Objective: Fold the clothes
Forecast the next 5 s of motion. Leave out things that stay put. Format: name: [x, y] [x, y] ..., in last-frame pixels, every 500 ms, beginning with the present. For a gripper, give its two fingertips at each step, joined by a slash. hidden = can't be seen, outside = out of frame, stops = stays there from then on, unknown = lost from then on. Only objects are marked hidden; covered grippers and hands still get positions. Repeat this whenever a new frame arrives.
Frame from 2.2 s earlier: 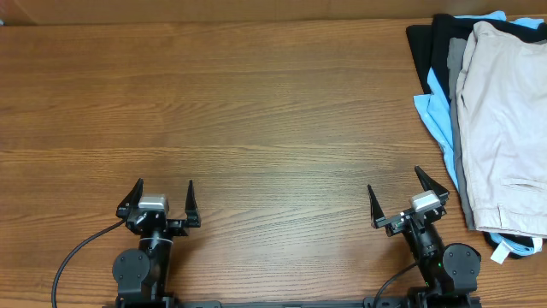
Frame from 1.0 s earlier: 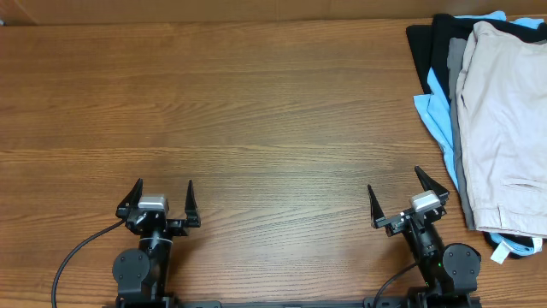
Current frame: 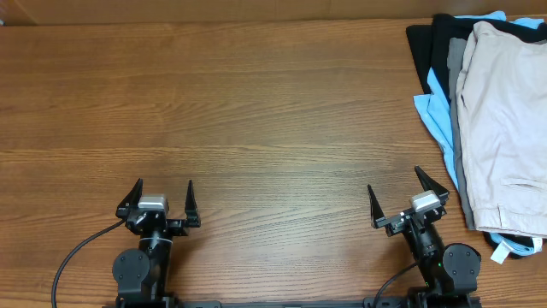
robot's left gripper: [143, 180]/[190, 182] [143, 180]/[190, 182] [143, 180]/[190, 182] [141, 180]/[188, 180] [143, 176]/[191, 178] [142, 134]/[192, 141] [146, 80]/[193, 84] [161, 90]/[202, 91] [164, 91]/[204, 91] [164, 91]/[204, 92] [163, 98]/[203, 97]
robot's right gripper: [369, 185]/[414, 168] [369, 185]/[414, 168] [369, 185]/[414, 168] [371, 183]/[417, 165] [376, 179]/[424, 162] [399, 169]/[456, 152] [389, 110]/[438, 100] [375, 96]/[413, 97] [534, 120]/outside outside outside

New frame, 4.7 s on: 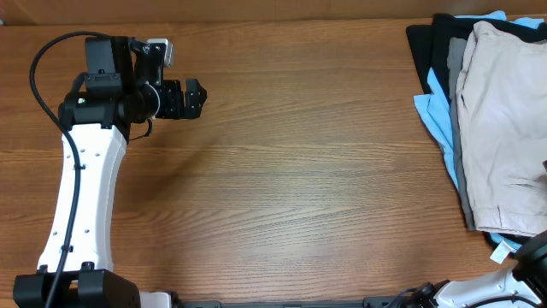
beige shorts: [509, 130] [509, 130] [509, 130] [499, 112] [383, 107] [303, 127] [291, 132] stops
robot's left gripper: [164, 94]/[205, 94] [162, 98]/[203, 98] [163, 98]/[201, 97] [122, 44]/[165, 44] [48, 51]/[97, 41] [49, 62]/[96, 51] [90, 55]/[134, 54] [194, 40]/[229, 51] [205, 57]/[236, 67] [220, 69]/[222, 70] [225, 52]/[226, 52]
robot's right gripper: outside outside outside [474, 103]/[474, 103] [276, 96]/[276, 96] [189, 178]/[200, 173] [269, 102]/[301, 104] [333, 90]/[366, 99] [338, 94]/[373, 101] [340, 93]/[375, 100] [342, 91]/[377, 99]

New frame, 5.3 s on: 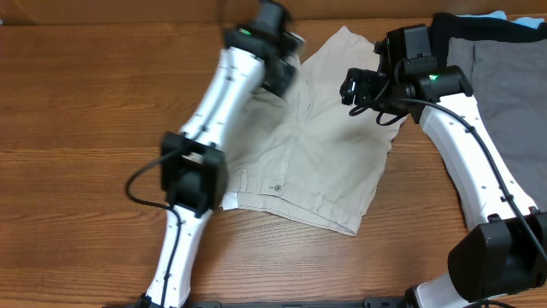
beige shorts: [296, 132] [293, 132] [292, 132] [291, 132] [291, 132] [291, 132] [285, 132] [250, 131] [215, 130] [209, 130] [209, 130]
robot's left gripper: [275, 82]/[292, 90] [267, 77]/[296, 96] [212, 47]/[247, 56] [214, 86]/[242, 90] [205, 121]/[233, 124] [194, 88]/[224, 93] [218, 64]/[229, 68] [208, 78]/[209, 78] [96, 134]/[102, 131] [111, 109]/[135, 102] [152, 26]/[194, 33]
robot's right gripper: [342, 91]/[377, 99] [348, 87]/[382, 96] [348, 85]/[383, 94] [346, 93]/[379, 104] [352, 91]/[385, 103] [353, 98]/[386, 110] [352, 97]/[385, 109] [352, 97]/[385, 109] [342, 96]/[374, 106] [318, 152]/[347, 158] [304, 169]/[323, 171]

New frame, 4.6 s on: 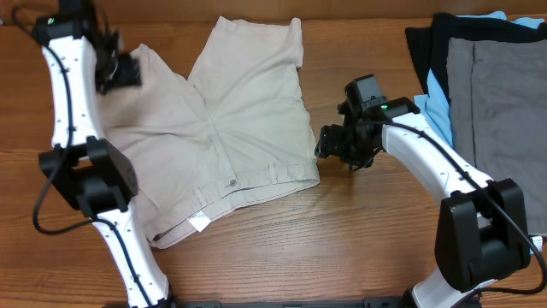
beige shorts: [209, 130] [209, 130] [209, 130] [237, 136] [251, 139] [251, 139] [250, 139] [214, 148] [180, 155] [174, 156] [174, 156]
robot's left gripper: [114, 86]/[145, 81] [156, 26]/[198, 33] [158, 25]/[200, 33] [181, 7]/[224, 21] [234, 37]/[265, 52] [239, 64]/[269, 78] [234, 77]/[265, 89] [164, 105]/[200, 101] [111, 143]/[145, 125] [111, 103]/[146, 87] [89, 10]/[140, 1]
robot's right gripper: [316, 154]/[342, 160] [305, 170]/[323, 171] [316, 174]/[316, 174] [367, 156]/[367, 156] [355, 143]/[384, 160] [354, 144]/[383, 161] [354, 144]/[383, 161] [354, 141]/[383, 157] [335, 132]/[363, 144] [283, 127]/[316, 124] [257, 150]/[288, 134]

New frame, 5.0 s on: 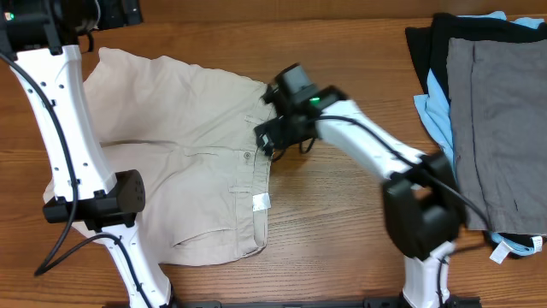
beige shorts: [174, 156] [174, 156] [175, 154] [217, 141] [217, 141] [217, 141] [217, 141] [221, 140] [238, 133] [251, 127] [251, 127]
robot's left gripper: [89, 10]/[140, 1] [99, 13]/[149, 5] [99, 15]/[149, 7] [107, 14]/[157, 9] [142, 42]/[182, 38] [157, 72]/[192, 68] [158, 79]/[193, 72] [147, 83]/[183, 76] [129, 92]/[164, 81] [140, 100]/[169, 91] [130, 110]/[163, 99]
robot's right gripper: [257, 150]/[288, 134] [255, 157]/[285, 137] [262, 155]/[293, 136] [311, 119]/[346, 113] [326, 110]/[360, 114] [282, 72]/[316, 70] [253, 80]/[284, 76] [260, 93]/[291, 91] [289, 85]/[319, 89] [302, 83]/[333, 89] [302, 83]/[333, 89]

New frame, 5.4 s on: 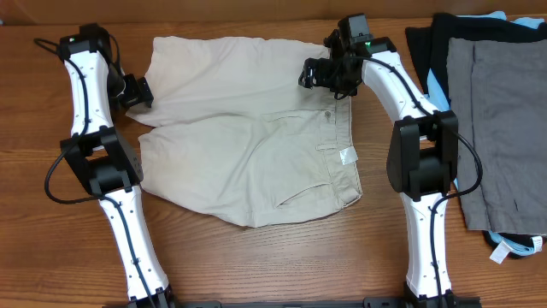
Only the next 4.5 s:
robot's left gripper: [115, 121]/[149, 107] [99, 94]/[135, 76] [86, 22]/[137, 7] [123, 61]/[176, 52] [148, 144]/[192, 136] [163, 198]/[197, 186] [173, 202]/[175, 201] [162, 186]/[162, 186] [162, 134]/[166, 132] [188, 126]/[191, 125]
robot's right gripper: [302, 84]/[333, 89] [319, 49]/[354, 57] [363, 34]/[411, 47] [366, 84]/[422, 93] [369, 129]/[419, 147] [361, 135]/[410, 152] [358, 140]/[406, 155] [353, 135]/[394, 148] [316, 140]/[353, 146] [315, 140]/[352, 146]

